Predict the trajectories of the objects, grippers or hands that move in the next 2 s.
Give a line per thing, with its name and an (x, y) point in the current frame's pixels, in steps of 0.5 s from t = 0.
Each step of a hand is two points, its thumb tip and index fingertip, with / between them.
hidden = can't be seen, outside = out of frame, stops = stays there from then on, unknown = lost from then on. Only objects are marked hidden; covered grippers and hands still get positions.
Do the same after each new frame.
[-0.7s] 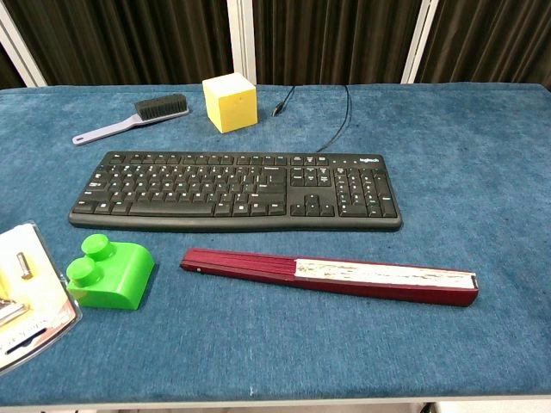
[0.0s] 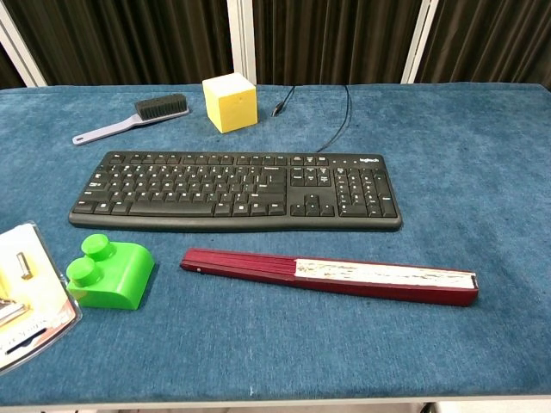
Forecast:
five-fingered robot hand: outside (418, 119)/(383, 123) (350, 147)/(322, 162) (338, 150)/(314, 164) (417, 96)/(388, 57)

